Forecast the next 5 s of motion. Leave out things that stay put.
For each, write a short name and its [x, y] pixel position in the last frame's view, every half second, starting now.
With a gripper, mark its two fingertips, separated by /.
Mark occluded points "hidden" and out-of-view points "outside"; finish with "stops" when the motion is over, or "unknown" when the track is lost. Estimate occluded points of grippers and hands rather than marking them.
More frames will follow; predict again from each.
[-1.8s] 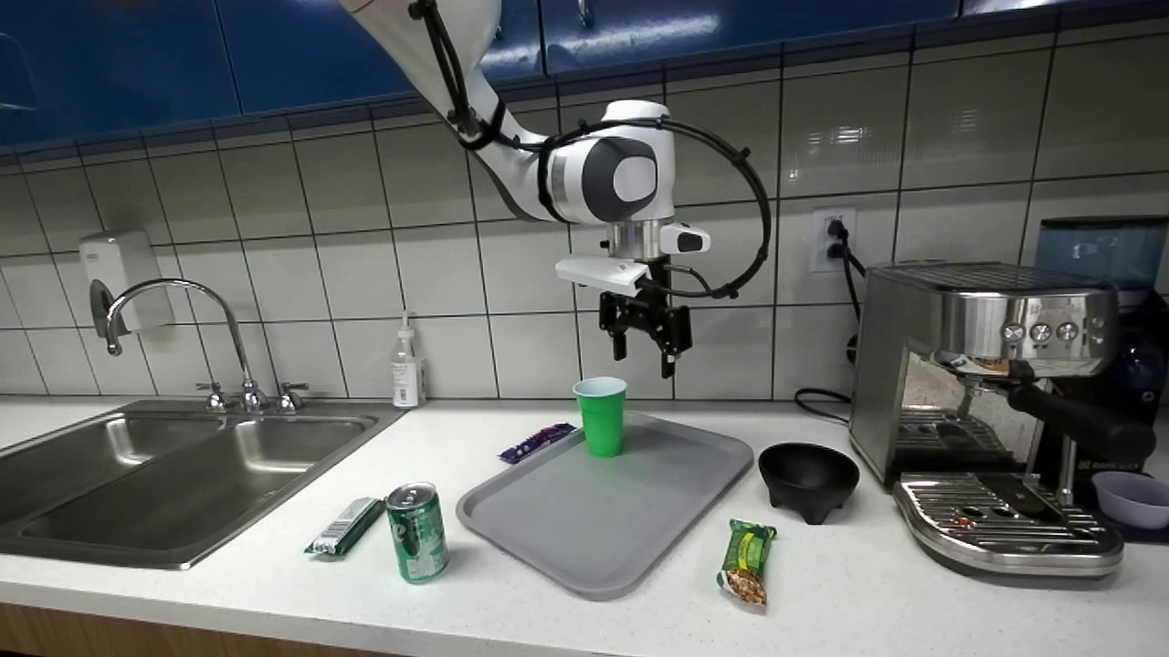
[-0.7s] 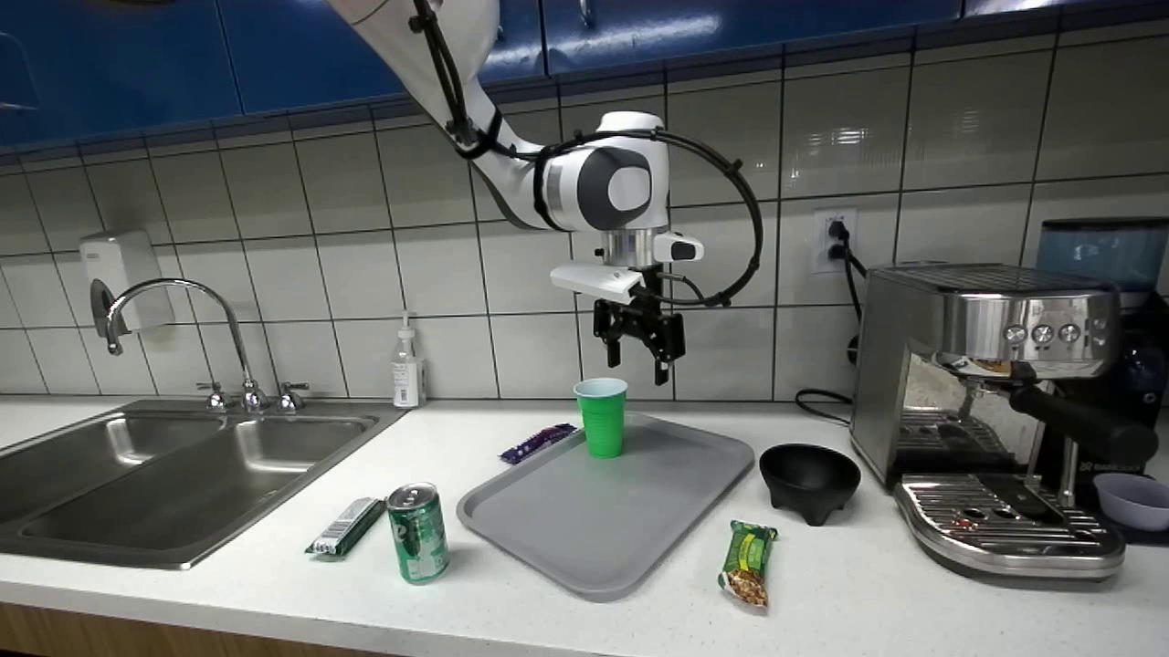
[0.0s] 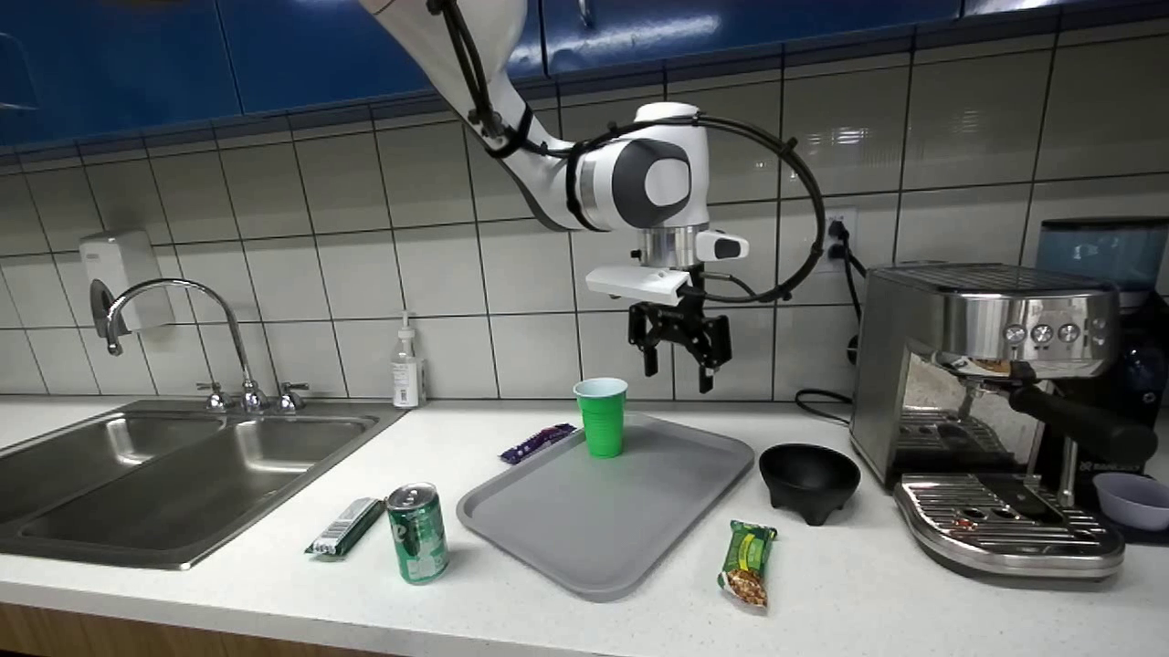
green granola bar packet: [747, 562] [747, 562] [747, 562] [747, 562] [747, 562] [747, 562] [747, 562] [748, 563] [750, 565] [733, 520] [709, 488]
gripper: [707, 391]/[654, 378] [742, 403]/[682, 390] [754, 441]/[688, 426] [770, 474]/[699, 458] [785, 512]/[712, 494] [793, 546]/[718, 525] [799, 558]/[722, 538] [794, 569]/[730, 552] [778, 568]/[746, 560] [758, 521]/[727, 513] [736, 486]/[707, 479]

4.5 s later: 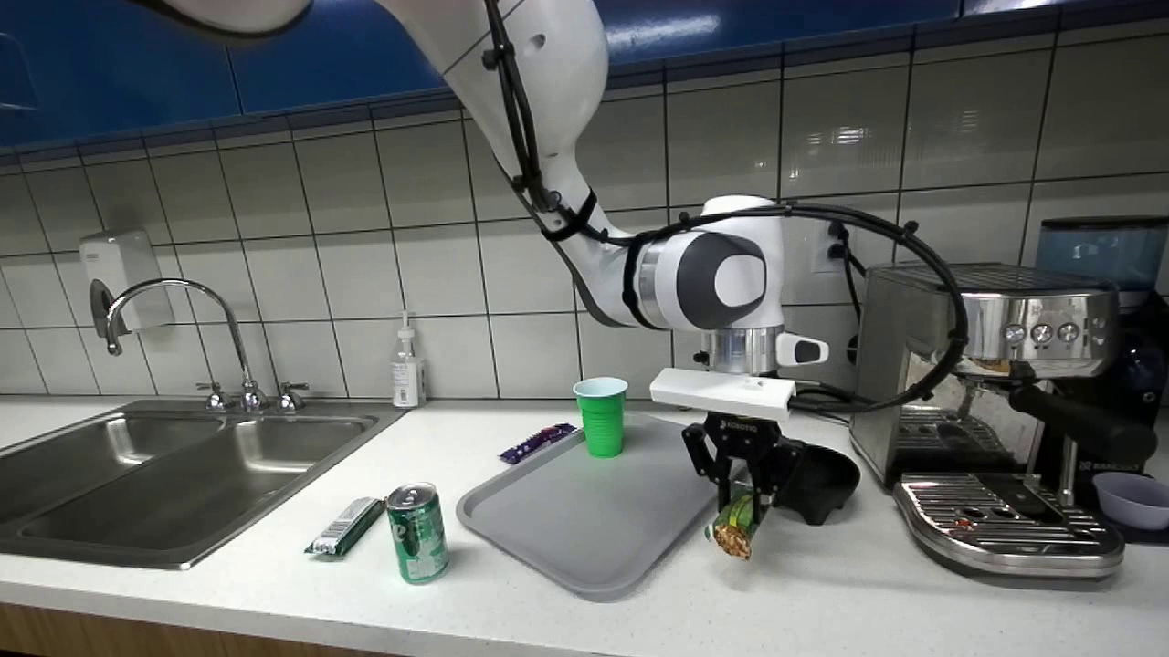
green granola bar packet: [734, 522] [711, 490] [694, 470] [685, 467] [683, 474] [695, 478] stops
gripper: [760, 525]/[729, 518] [738, 487]/[708, 480] [714, 466]/[687, 460] [704, 466]/[679, 461] [701, 472]/[677, 467] [716, 463]/[674, 456] [729, 439]/[671, 430] [731, 412]/[672, 404] [729, 389]/[667, 382] [708, 383]/[641, 376] [691, 384]/[623, 376]

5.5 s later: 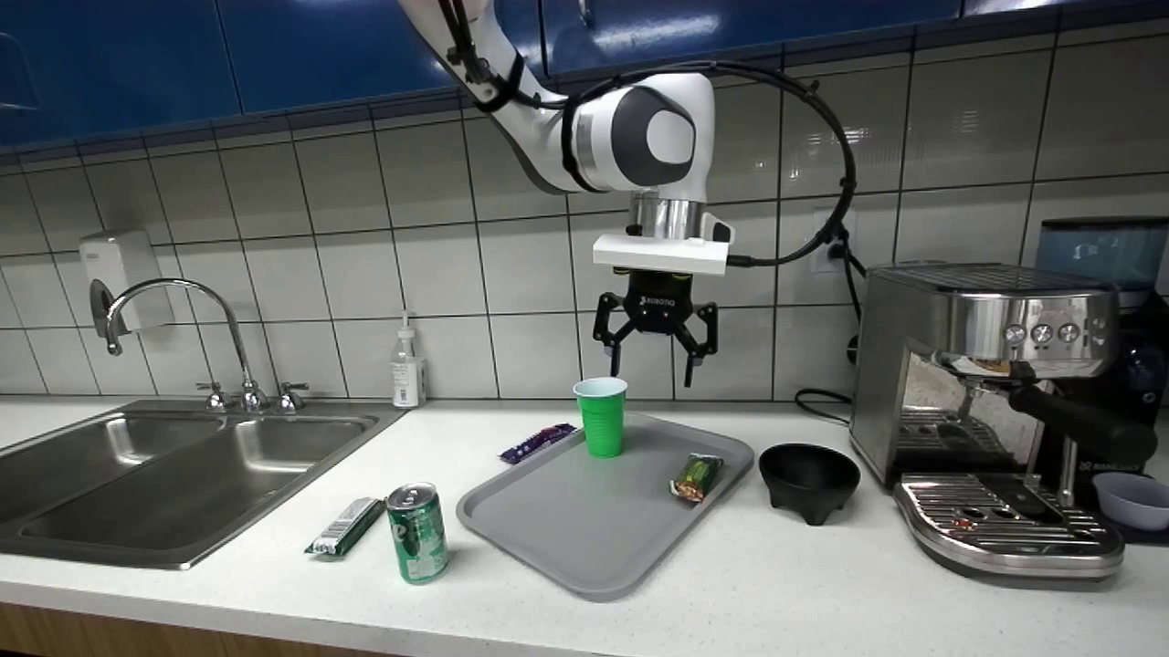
gripper: [688, 386]/[620, 378] [643, 403]/[576, 396] [591, 416]/[524, 409] [544, 429]/[473, 424] [505, 446]/[431, 445] [473, 462]/[395, 465] [463, 478]/[386, 485] [455, 493]/[377, 503] [450, 503]/[372, 513] [453, 507]/[376, 518] [443, 514]/[390, 522]

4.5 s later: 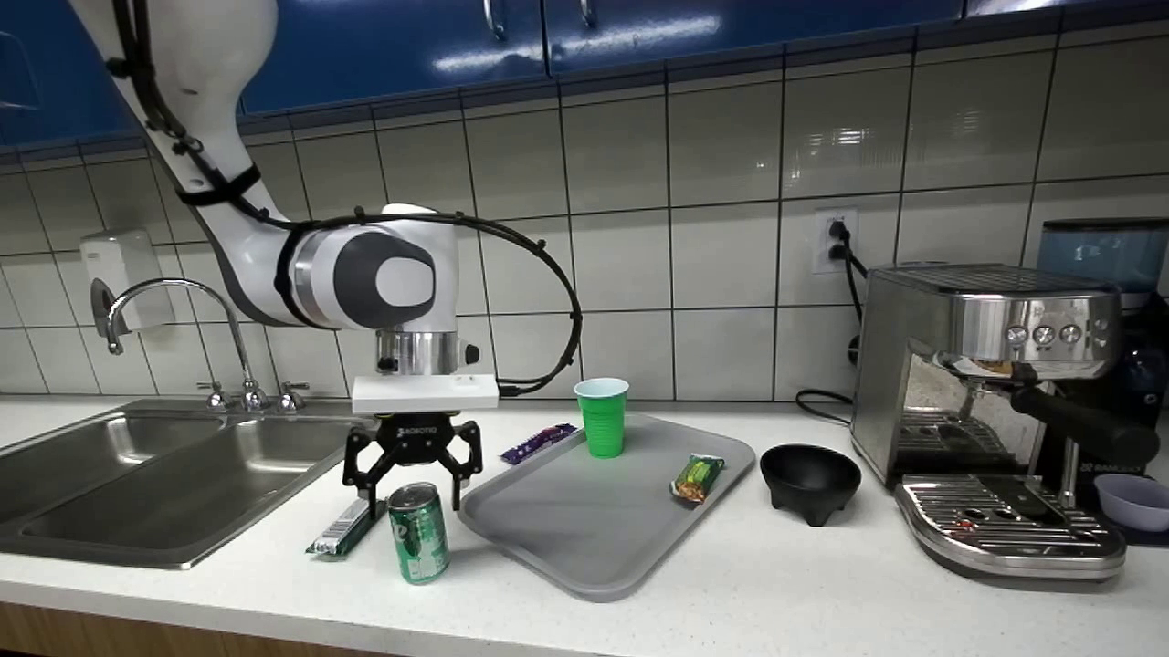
gripper: [452, 507]/[376, 519] [443, 514]/[391, 522] [443, 508]/[391, 516] [442, 469]/[391, 476] [450, 461]/[384, 468] [493, 440]/[421, 447] [548, 419]/[478, 426] [547, 420]/[477, 426] [534, 422]/[465, 434] [486, 434]/[415, 447] [457, 440]/[384, 453]

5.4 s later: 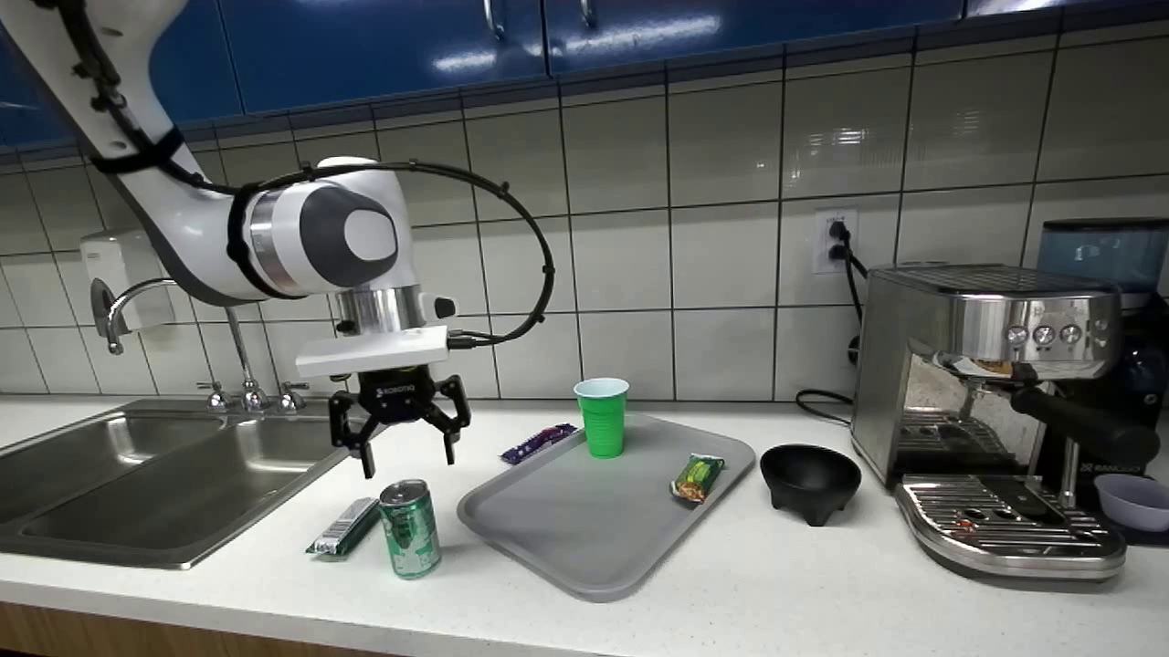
green soda can: [409, 529] [409, 529] [409, 529] [410, 529] [411, 528] [413, 527] [410, 520] [410, 498] [428, 475] [473, 455] [517, 452]
gripper: [449, 460]/[375, 475] [446, 476]/[371, 491] [447, 488]/[374, 505] [448, 505]/[375, 523] [447, 515]/[375, 533] [438, 522]/[389, 534] [436, 518]/[387, 530] [433, 493]/[386, 504] [449, 469]/[404, 478] [496, 450]/[452, 458] [541, 448]/[496, 456]

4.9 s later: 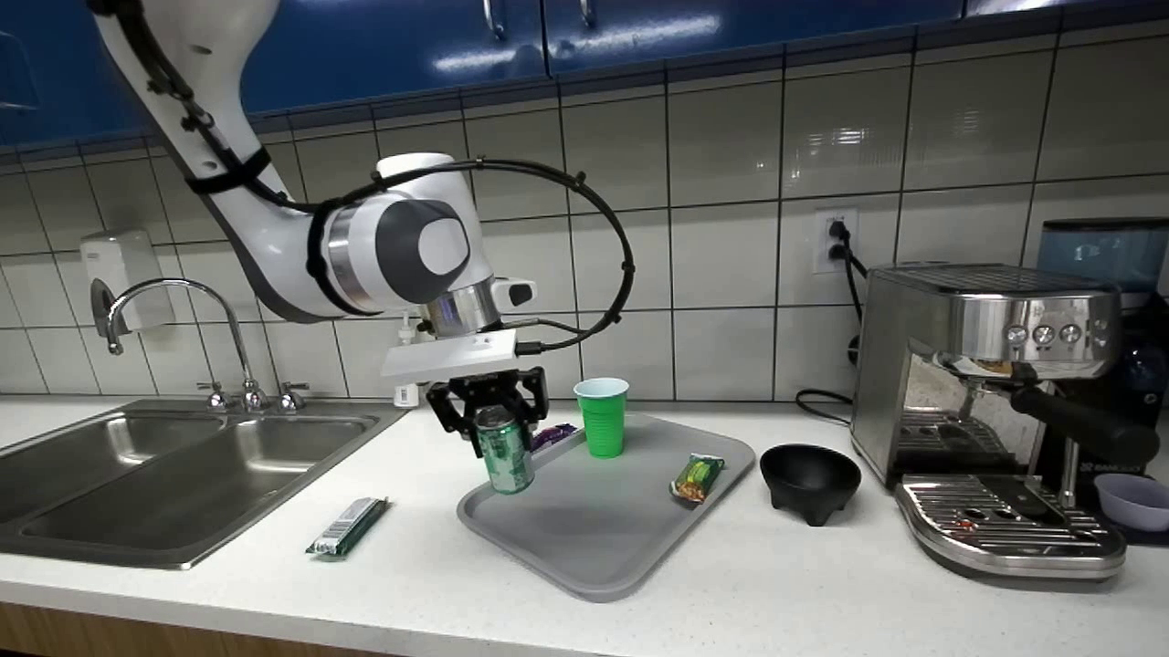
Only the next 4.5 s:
green soda can: [504, 449] [552, 459] [576, 480] [595, 498] [603, 505] stops
gripper: [529, 447]/[484, 455] [576, 456]/[531, 463] [607, 483]/[561, 489] [621, 497]/[575, 502] [630, 482]/[563, 490] [633, 441]/[568, 451] [606, 418]/[543, 431] [556, 415]/[496, 428] [510, 422]/[449, 436] [473, 430]/[411, 444]

